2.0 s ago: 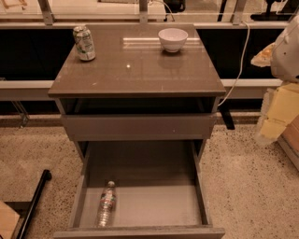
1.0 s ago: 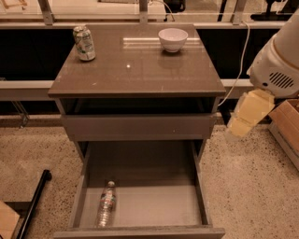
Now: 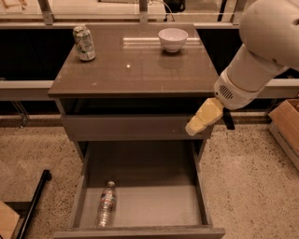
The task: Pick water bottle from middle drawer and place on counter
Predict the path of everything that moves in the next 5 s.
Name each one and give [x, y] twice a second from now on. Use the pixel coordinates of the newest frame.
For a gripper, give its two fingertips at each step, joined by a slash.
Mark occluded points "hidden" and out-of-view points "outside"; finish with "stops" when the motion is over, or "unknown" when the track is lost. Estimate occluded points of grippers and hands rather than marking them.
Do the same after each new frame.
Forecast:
robot gripper: [188, 133]/[230, 95] [186, 132]/[234, 103] [174, 132]/[231, 119] [159, 137]/[216, 133] [149, 141]/[204, 142] [142, 144]/[196, 149] [138, 147]/[189, 159] [128, 152]/[177, 167] [118, 157]/[165, 173] [107, 162]/[153, 178] [96, 167]/[141, 183]

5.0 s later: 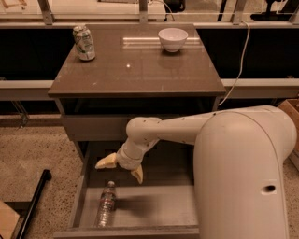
clear plastic water bottle: [107, 205] [107, 205] [107, 205] [107, 205] [107, 205] [108, 206] [108, 206] [109, 203] [111, 200] [121, 195] [131, 186]
robot gripper: [96, 167]/[141, 183] [91, 172]/[135, 185] [89, 176]/[132, 187] [89, 181]/[131, 190] [94, 185]/[132, 193] [102, 190]/[125, 196] [103, 190]/[120, 196] [106, 186]/[121, 192] [110, 181]/[124, 189] [119, 175]/[135, 184] [129, 164]/[147, 174]

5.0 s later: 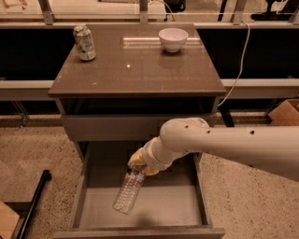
clear plastic water bottle: [131, 186] [142, 168] [155, 140] [154, 139] [151, 124] [147, 105] [144, 84] [141, 66] [140, 58] [142, 54] [148, 58]
robot gripper: [129, 164]/[147, 174] [138, 145]/[157, 154] [149, 117]/[169, 125] [148, 116]/[168, 124] [148, 101]/[167, 112] [148, 81]/[165, 95] [148, 59]/[164, 77] [146, 44]/[160, 63] [147, 39]/[160, 58] [150, 36]/[161, 56] [155, 40]/[166, 60]

